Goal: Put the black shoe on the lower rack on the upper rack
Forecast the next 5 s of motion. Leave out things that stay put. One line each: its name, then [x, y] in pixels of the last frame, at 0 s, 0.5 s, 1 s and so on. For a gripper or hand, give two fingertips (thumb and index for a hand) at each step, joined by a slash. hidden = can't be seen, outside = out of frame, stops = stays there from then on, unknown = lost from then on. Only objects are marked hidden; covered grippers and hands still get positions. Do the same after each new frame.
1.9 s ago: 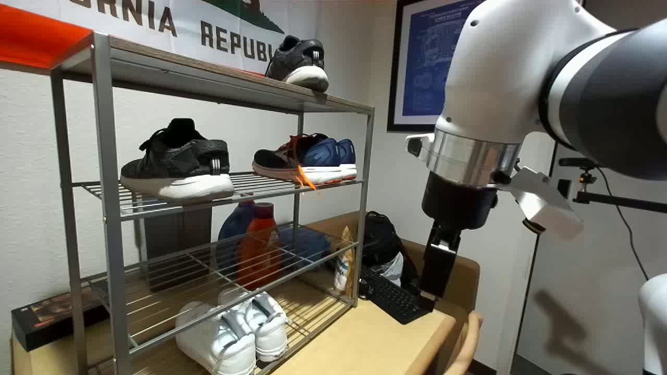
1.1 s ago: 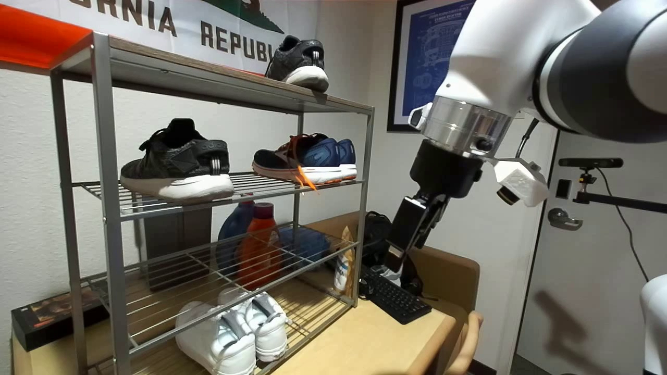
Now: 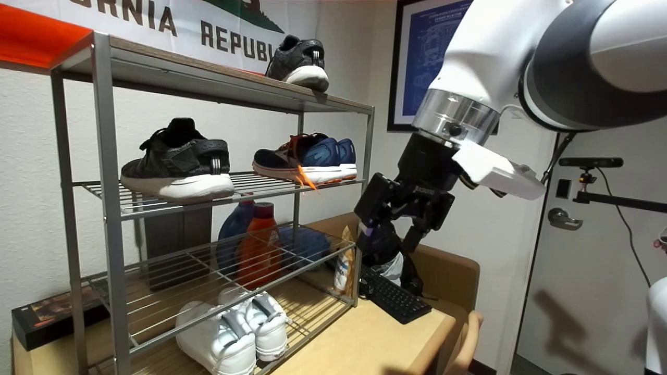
black knit sneaker with white sole: [177, 167] [177, 167] [177, 167] [177, 167] [177, 167] [177, 167] [177, 167] [177, 167] [177, 167] [173, 165] [161, 162]
human hand: [662, 239]/[656, 245] [656, 243]/[647, 250] [659, 248]/[651, 255] [659, 247]/[652, 256] [646, 247]/[635, 259] [629, 251]/[619, 265] [628, 255]/[619, 268] [635, 255]/[626, 268] [639, 254]/[630, 266] [638, 244]/[629, 256] [641, 226]/[632, 237]
gripper: [403, 249]/[362, 248] [371, 244]/[326, 219] [348, 237]/[304, 206] [342, 239]/[297, 207] [283, 195]/[244, 145] [233, 169]/[204, 115] [210, 159]/[189, 108] [209, 174]/[191, 127] [202, 172]/[189, 138] [196, 166]/[190, 151] [193, 155]/[188, 143]

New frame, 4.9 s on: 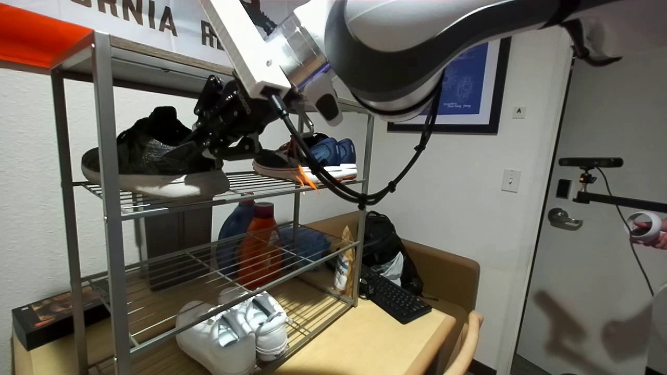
black knit sneaker with white sole: [158, 160] [178, 169] [197, 177] [220, 172] [250, 141] [269, 114] [275, 95] [283, 81] [293, 70] [303, 61] [308, 36]
human hand: [641, 226]/[632, 237] outside outside outside outside outside outside outside outside outside [657, 158]/[643, 169]
gripper: [193, 159]/[188, 147] [210, 136]/[205, 124] [242, 179]/[233, 166] [294, 180]/[282, 164] [344, 144]/[333, 126] [366, 116]/[355, 96] [375, 103]/[364, 82] [389, 89]/[379, 68] [400, 74]/[391, 52] [397, 70]/[389, 50] [397, 39]/[391, 18]

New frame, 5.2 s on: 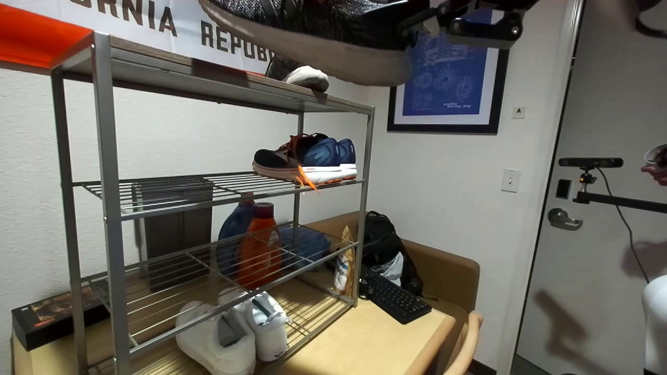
black knit sneaker with white sole: [310, 23] [292, 6] [285, 6] [281, 9] [284, 17] [269, 28] [267, 23] [264, 18] [261, 21] [259, 30] [257, 39]
human hand: [657, 158]/[643, 169] [631, 159]/[616, 173] [623, 164]/[609, 177] [614, 170]/[603, 183] [602, 176]/[592, 187] [597, 175]/[588, 187] [599, 177]/[589, 188] [601, 180]/[590, 190] outside outside outside
gripper: [396, 26]/[390, 6] [373, 1]/outside outside outside [331, 7]/outside [309, 13]/[305, 2] outside outside outside [289, 11]/[285, 3] [285, 18]/[281, 11]

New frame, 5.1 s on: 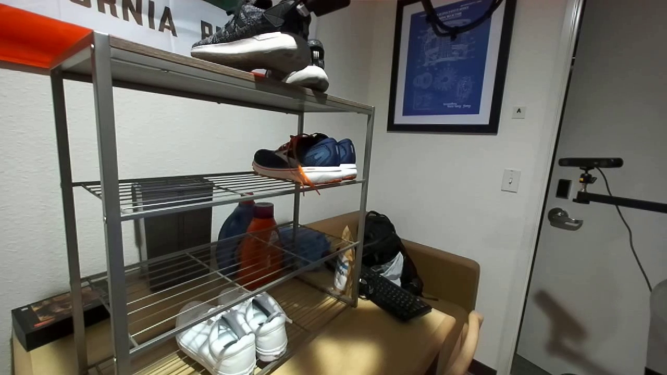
black knit sneaker with white sole: [256, 41] [259, 43] [255, 44] [256, 48] [261, 53] stops
gripper: [286, 18]/[282, 11] [284, 23]/[281, 16] [272, 19]/[269, 12] [269, 30]/[267, 24] [272, 41]/[270, 34] [272, 42]/[269, 35] [280, 34]/[272, 13] outside outside [319, 23]/outside [334, 76]/[312, 51]

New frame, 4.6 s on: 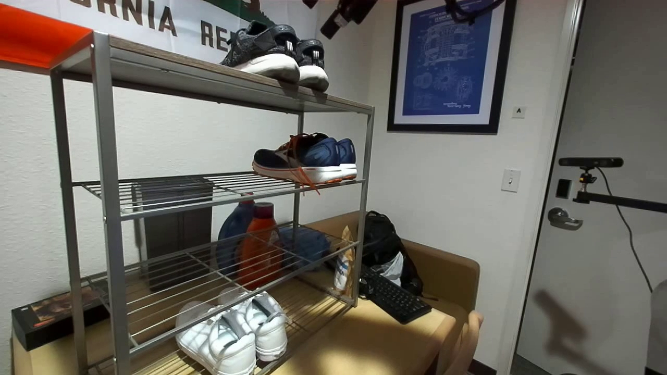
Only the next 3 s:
gripper: [323, 33]/[306, 3] [336, 84]/[313, 60] [342, 107]/[317, 85] [354, 128]/[322, 110] [352, 134]/[319, 116] [347, 168]/[309, 151] [363, 190]/[320, 176]

